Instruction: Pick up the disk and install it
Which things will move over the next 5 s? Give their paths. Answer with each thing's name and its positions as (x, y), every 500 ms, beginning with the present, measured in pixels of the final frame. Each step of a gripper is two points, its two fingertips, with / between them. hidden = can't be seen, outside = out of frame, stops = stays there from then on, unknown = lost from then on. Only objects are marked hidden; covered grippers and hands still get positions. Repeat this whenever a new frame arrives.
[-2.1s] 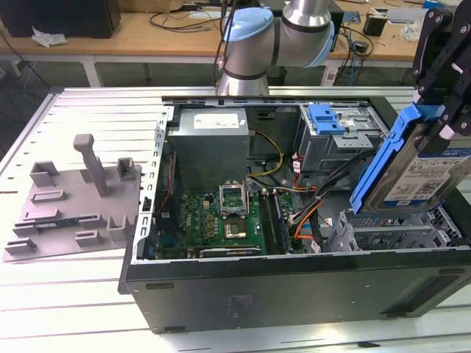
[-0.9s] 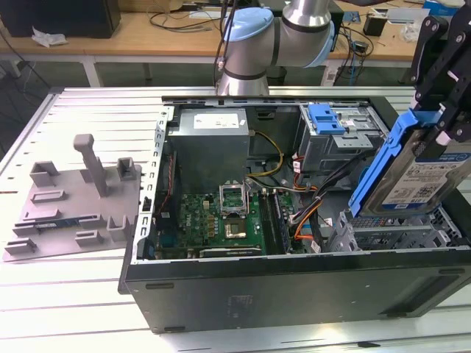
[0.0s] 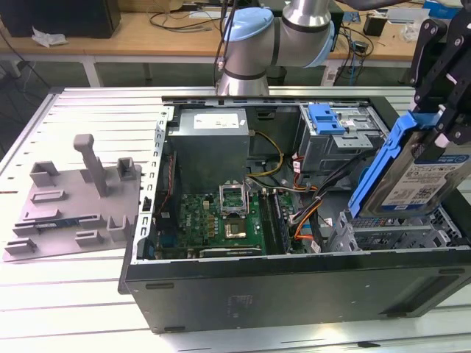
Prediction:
hard disk in blue caddy: (418, 169) (417, 170) (416, 171) (416, 173) (415, 174) (415, 175) (414, 177) (413, 178) (411, 180) (410, 182) (409, 184)
gripper: (410, 138)/(423, 157) (410, 139)/(423, 158) (409, 140)/(422, 159) (408, 142)/(421, 161) (408, 143)/(421, 162) (408, 145)/(421, 164) (408, 146)/(420, 165) (407, 148)/(419, 167) (405, 150)/(417, 169) (404, 152)/(416, 171) (403, 154)/(415, 173)

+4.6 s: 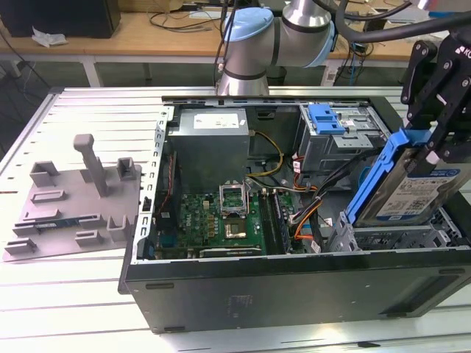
hard disk in blue caddy: (410, 182) (409, 184) (407, 186) (406, 188) (405, 189) (404, 191) (403, 193) (401, 195) (400, 197) (398, 199) (397, 201)
gripper: (404, 152)/(416, 171) (403, 154)/(415, 173) (402, 156)/(413, 175) (401, 158)/(412, 177) (399, 160)/(411, 179) (398, 162)/(409, 181) (396, 165)/(407, 184) (395, 167)/(406, 186) (394, 170)/(404, 189) (392, 172)/(402, 191) (390, 175)/(401, 194)

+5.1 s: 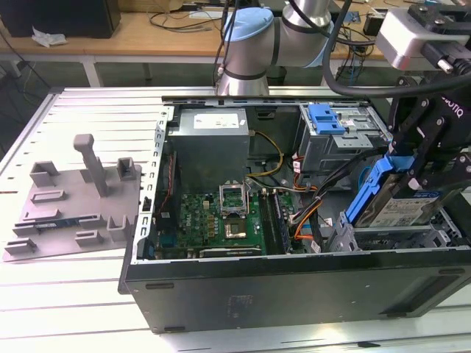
hard disk in blue caddy: (397, 201) (389, 213) (382, 224) (375, 235) (370, 242) stops
gripper: (390, 175)/(400, 194) (389, 177)/(399, 196) (388, 178)/(398, 197) (388, 176)/(399, 199) (387, 176)/(400, 200) (387, 176)/(399, 200) (387, 177)/(399, 201) (386, 177)/(399, 201) (383, 171)/(395, 194) (380, 167)/(393, 189) (379, 166)/(392, 187)

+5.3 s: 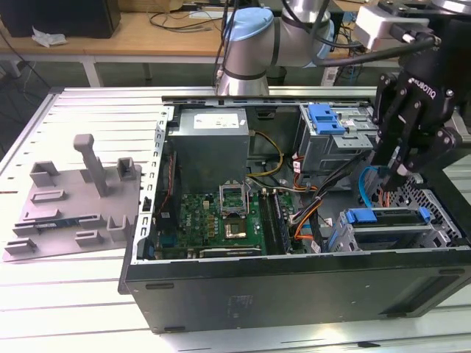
gripper: (379, 166)/(392, 185) (375, 158)/(387, 177) (370, 151)/(383, 168) (370, 147)/(382, 163) (371, 144)/(384, 160) (373, 143)/(385, 158) (377, 144)/(388, 159) (383, 145)/(394, 159) (386, 147)/(398, 160) (390, 144)/(401, 157) (395, 143)/(406, 156)

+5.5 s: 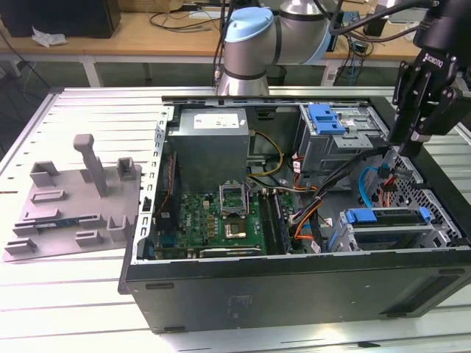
gripper: (397, 143)/(407, 155) (400, 143)/(410, 156) (405, 144)/(414, 156) (408, 147)/(417, 158) (406, 145)/(415, 156) (409, 148)/(418, 158) (407, 149)/(417, 158) (404, 150)/(414, 160) (406, 154)/(413, 161) stops

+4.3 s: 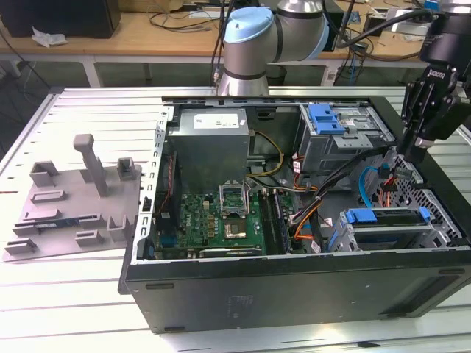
gripper: (406, 155)/(413, 162) (404, 156)/(410, 162) (406, 157)/(412, 163) (406, 159)/(412, 165) (404, 161)/(410, 167) (403, 162)/(410, 169) (403, 164)/(410, 170) (402, 166)/(408, 172) (401, 167)/(408, 174) (401, 169)/(407, 175) (402, 172)/(404, 174)

